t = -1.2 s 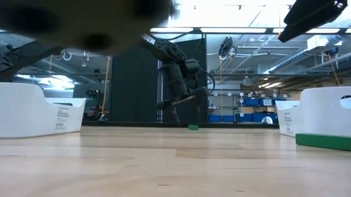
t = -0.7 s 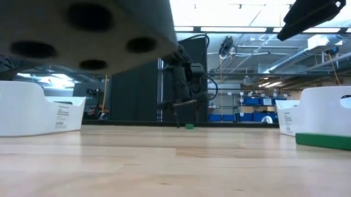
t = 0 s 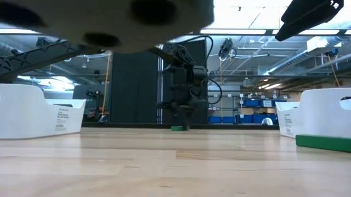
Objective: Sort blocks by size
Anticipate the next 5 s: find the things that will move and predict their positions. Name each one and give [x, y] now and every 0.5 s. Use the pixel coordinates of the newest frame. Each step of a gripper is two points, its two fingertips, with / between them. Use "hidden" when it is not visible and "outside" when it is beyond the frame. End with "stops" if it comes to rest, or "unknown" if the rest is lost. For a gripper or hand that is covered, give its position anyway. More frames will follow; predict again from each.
small green block: [179, 128] [220, 103] [264, 83] [313, 82] hidden hidden hidden hidden hidden hidden hidden
long green block: [327, 142] [327, 142] [327, 142] [327, 142] [327, 142] [327, 142] [327, 142] [326, 142] [318, 126] [298, 45] hidden
robot's left gripper: [176, 128]/[184, 129] [187, 116]/[191, 116] [273, 81]/[277, 77] [306, 88]/[326, 75] [305, 52]/[307, 51] [193, 18]/[193, 18] [114, 8]/[113, 4] [111, 7]/[110, 3] [106, 3]/outside [101, 2]/outside [91, 21]/[89, 18]
robot's right gripper: [284, 22]/[277, 38] outside/[275, 15] outside outside outside outside outside/[350, 98] outside outside/[348, 154] [303, 51]/[301, 52] [338, 75]/[339, 75]

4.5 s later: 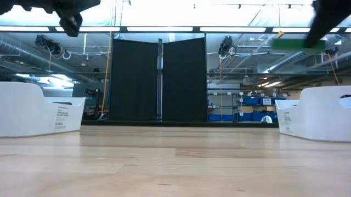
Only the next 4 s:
robot's left gripper: [101, 2]/outside [91, 21]/[89, 18] [86, 39]/[86, 38] [89, 48]/[89, 48] [98, 65]/[98, 64] stops
robot's right gripper: [303, 51]/[301, 52] [338, 75]/[339, 75] [292, 51]/[292, 51] [268, 45]/[268, 45] [270, 70]/[270, 70] stops

